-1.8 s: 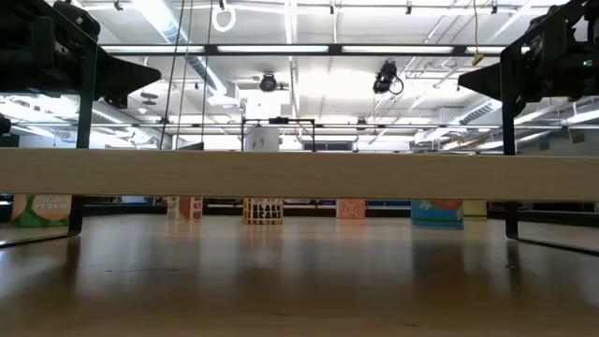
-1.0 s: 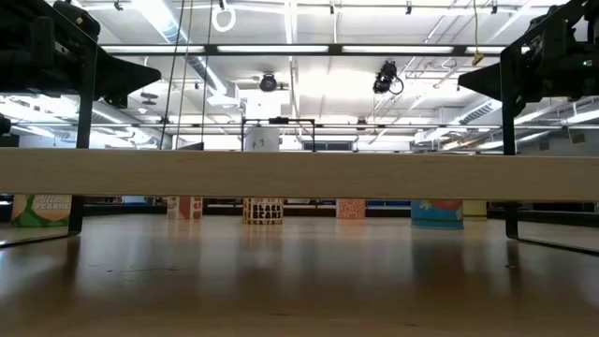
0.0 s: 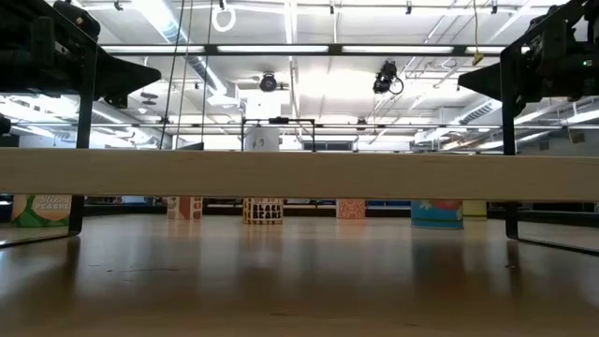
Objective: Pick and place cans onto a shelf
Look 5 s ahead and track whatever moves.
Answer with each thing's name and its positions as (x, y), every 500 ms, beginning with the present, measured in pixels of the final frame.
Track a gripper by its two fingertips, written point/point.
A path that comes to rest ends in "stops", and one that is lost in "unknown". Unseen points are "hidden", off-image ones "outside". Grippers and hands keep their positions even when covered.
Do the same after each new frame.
blue tomato can: (437, 196) (437, 196) (437, 196) (437, 196) (437, 196) (437, 196) (437, 196) (436, 196) (436, 196) (434, 196) (445, 175)
robot's right gripper: (454, 78)/(454, 79) (454, 78)/(454, 79) (454, 74)/(454, 76) (454, 73)/(454, 74) (425, 88)/(425, 91) (422, 104)/(416, 108) (432, 144)/(419, 152) (433, 138)/(420, 150) (437, 143)/(422, 157) (435, 159)/(421, 167) (413, 86)/(402, 106)

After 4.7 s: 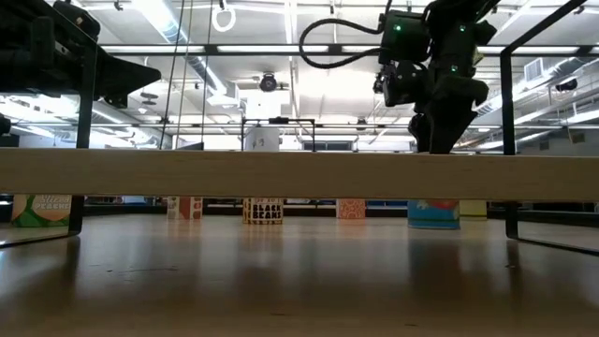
blue tomato can: (433, 196) (452, 161) (472, 126) (481, 113) stops
robot's right gripper: (433, 159)/(422, 168) (424, 23)/(406, 61) (485, 55)/(451, 92) (490, 56)/(452, 92) outside/(447, 36) outside outside outside outside outside outside

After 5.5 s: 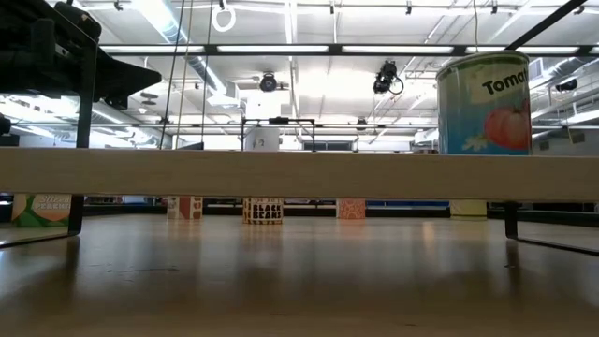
blue tomato can: (485, 115) (485, 115) (482, 118) (478, 121) (478, 121) (478, 121) (478, 121) (479, 119) (482, 117) (490, 115) (498, 113)
blue tomato can: hidden hidden (523, 36) (575, 56) (584, 71) (590, 73) stops
robot's right gripper: outside outside outside outside/(530, 7) outside/(526, 23) outside outside/(487, 51) outside/(485, 53) outside/(491, 51) outside/(515, 36) outside/(467, 21)

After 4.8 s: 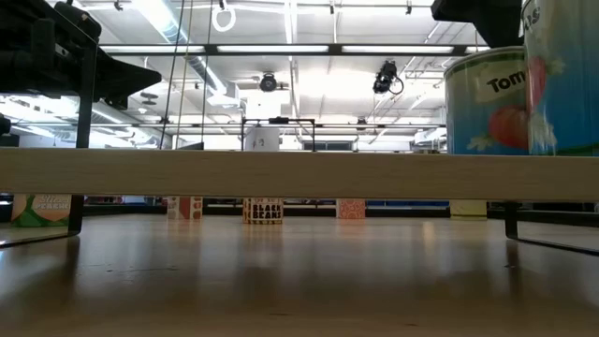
yellow carrots can: (468, 198) (468, 198) (468, 198) (468, 198) (457, 195) (453, 197) (448, 198) (438, 194) (369, 93) (348, 46) (384, 79)
robot's right gripper: outside/(509, 36) (444, 13)/(441, 32) (457, 123)/(488, 114) (441, 162)/(478, 161) (443, 177)/(482, 175) (433, 172)/(470, 172) (428, 181)/(464, 181) (418, 173)/(446, 175) (354, 66)/(368, 83) outside/(321, 19) (390, 11)/(345, 61)

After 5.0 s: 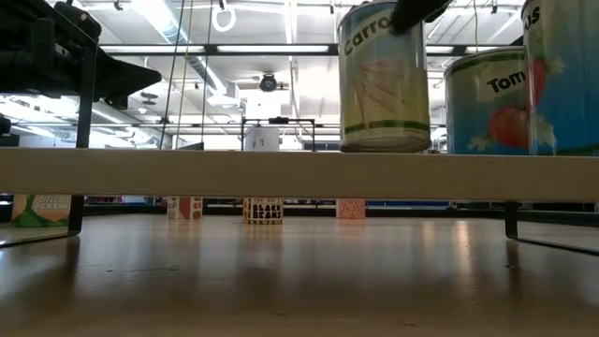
yellow carrots can: (384, 79) (384, 109) (393, 106) (393, 106) (394, 106) (393, 106) (395, 108) (395, 111) stops
robot's right gripper: (390, 11)/(345, 61) (395, 46)/(346, 91) (413, 41)/(356, 90) (419, 57)/(365, 100) (423, 60)/(373, 99) (418, 41)/(370, 86) (419, 48)/(376, 86) (423, 56)/(379, 93) (423, 59)/(375, 97) (421, 54)/(372, 93) (374, 3)/(335, 48)

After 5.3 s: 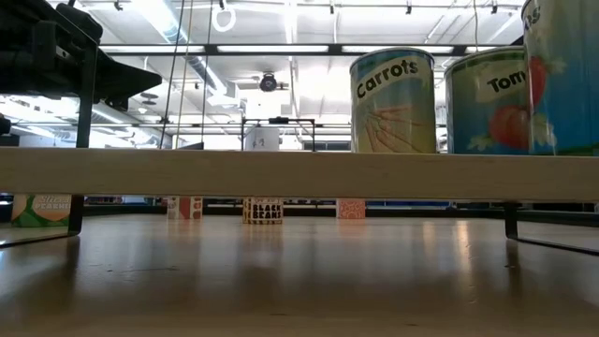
robot's left gripper: (160, 80)/(159, 79) (161, 65)/(159, 62) outside outside outside outside outside stops

